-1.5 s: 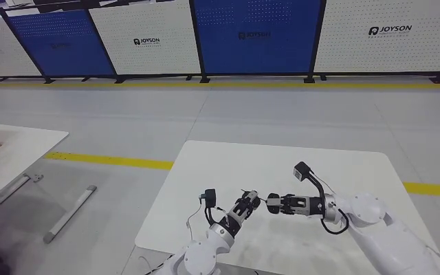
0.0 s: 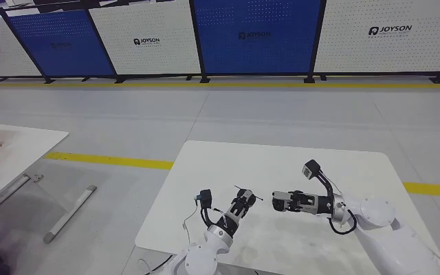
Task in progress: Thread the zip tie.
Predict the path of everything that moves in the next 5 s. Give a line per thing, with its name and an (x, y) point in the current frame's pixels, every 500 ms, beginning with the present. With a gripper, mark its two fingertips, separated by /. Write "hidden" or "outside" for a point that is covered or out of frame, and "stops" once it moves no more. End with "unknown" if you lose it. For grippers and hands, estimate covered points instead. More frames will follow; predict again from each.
black zip tie: (249, 193) (250, 188) (252, 182) (253, 180) (255, 179) (255, 181) (256, 185) (251, 188) (245, 192) (249, 187) (254, 182)
robot's left gripper: (251, 189)/(251, 189) (254, 192)/(254, 192) (251, 178)/(251, 178) (256, 178)/(256, 178) (256, 173)/(256, 173) (254, 173)/(254, 172) (256, 183)/(256, 183) (256, 183)/(256, 182) (247, 189)/(247, 189) (254, 185)/(254, 185) (257, 177)/(257, 177)
robot's right gripper: (273, 195)/(272, 201) (293, 187)/(286, 200) stops

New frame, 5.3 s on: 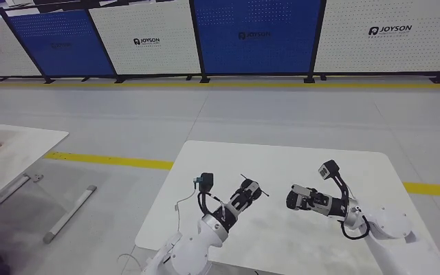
robot's left gripper: (258, 181)/(258, 181) (257, 186)/(257, 186) (256, 182)/(256, 182) (254, 173)/(254, 172) (258, 178)/(258, 178) stops
robot's right gripper: (293, 187)/(286, 200) (293, 187)/(286, 200) (293, 187)/(286, 200) (293, 187)/(286, 200) (293, 187)/(286, 200) (299, 188)/(302, 200) (308, 189)/(316, 202) (313, 207)/(327, 211) (307, 206)/(328, 209) (325, 206)/(347, 212) (324, 203)/(350, 212)

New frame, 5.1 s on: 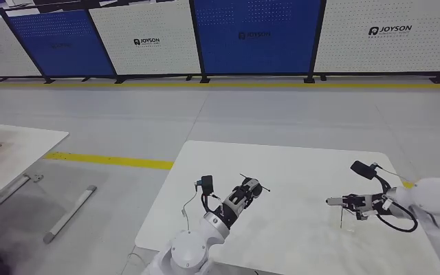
black zip tie: (342, 216) (342, 216) (342, 216) (342, 216) (342, 216) (342, 216) (342, 216) (342, 216) (342, 214) (346, 210) (346, 205)
robot's right gripper: (327, 201)/(356, 213) (327, 206)/(361, 217) (325, 204)/(362, 217) (328, 203)/(365, 217) (334, 210)/(356, 218) (335, 212)/(353, 218) (332, 212)/(350, 218) (333, 212)/(348, 217) (341, 214)/(341, 214) (343, 210)/(344, 211) (345, 204)/(346, 205)

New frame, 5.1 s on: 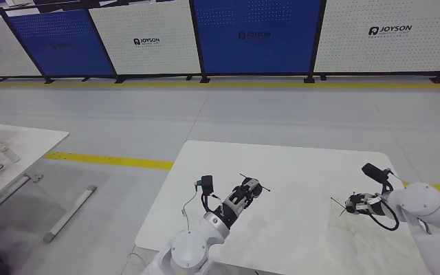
black zip tie: (255, 182) (255, 182) (255, 181) (254, 182) (252, 184) (252, 193) stops
black zip tie: (346, 204) (347, 198) (348, 195) (349, 192) (349, 192) (349, 192) (349, 192) (349, 191) (346, 189) (333, 194) (326, 195)
robot's left gripper: (258, 178)/(258, 178) (258, 178)/(258, 178) (258, 178)/(258, 178) (266, 183)/(267, 183) (254, 182)/(254, 182) (257, 190)/(257, 190) (257, 194)/(257, 194) (256, 190)/(256, 189) stops
robot's right gripper: (345, 205)/(346, 205) (346, 198)/(346, 198) (347, 191)/(347, 191) (347, 191)/(347, 191) (347, 191)/(347, 191) (347, 191)/(347, 191) (347, 191)/(347, 191) (347, 191)/(347, 191) (336, 188)/(336, 188) (331, 191)/(331, 191) (321, 193)/(321, 193)

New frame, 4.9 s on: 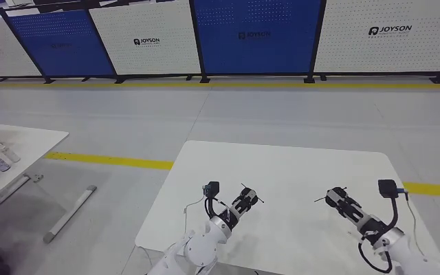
black zip tie: (331, 195) (309, 197) (307, 196) (294, 200) (294, 200) (295, 201) (297, 204) (300, 208) (298, 206) (293, 202) (291, 204)
robot's right gripper: (327, 191)/(327, 191) (306, 194)/(307, 194) (304, 193)/(304, 193) (292, 197)/(293, 197) (292, 196)/(293, 197) (292, 196)/(293, 197) (293, 196)/(293, 197) (299, 205)/(299, 205) (299, 205)/(299, 205) (292, 197)/(292, 197) (288, 200)/(288, 200)

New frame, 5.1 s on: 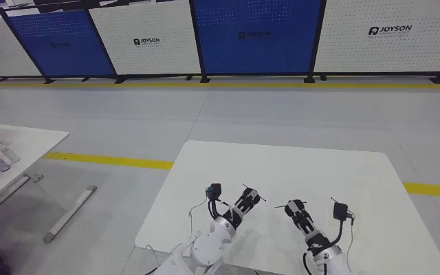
black zip tie: (291, 205) (291, 203) (289, 203) (289, 203) (287, 202) (286, 201) (284, 200) (283, 200) (282, 199) (279, 200) (279, 200)
robot's right gripper: (288, 201)/(288, 201) (289, 200)/(289, 200) (287, 199)/(287, 200) (287, 199)/(287, 200) (286, 199)/(286, 199) (285, 198)/(285, 198) (283, 198)/(283, 198) (280, 197)/(280, 197) stops

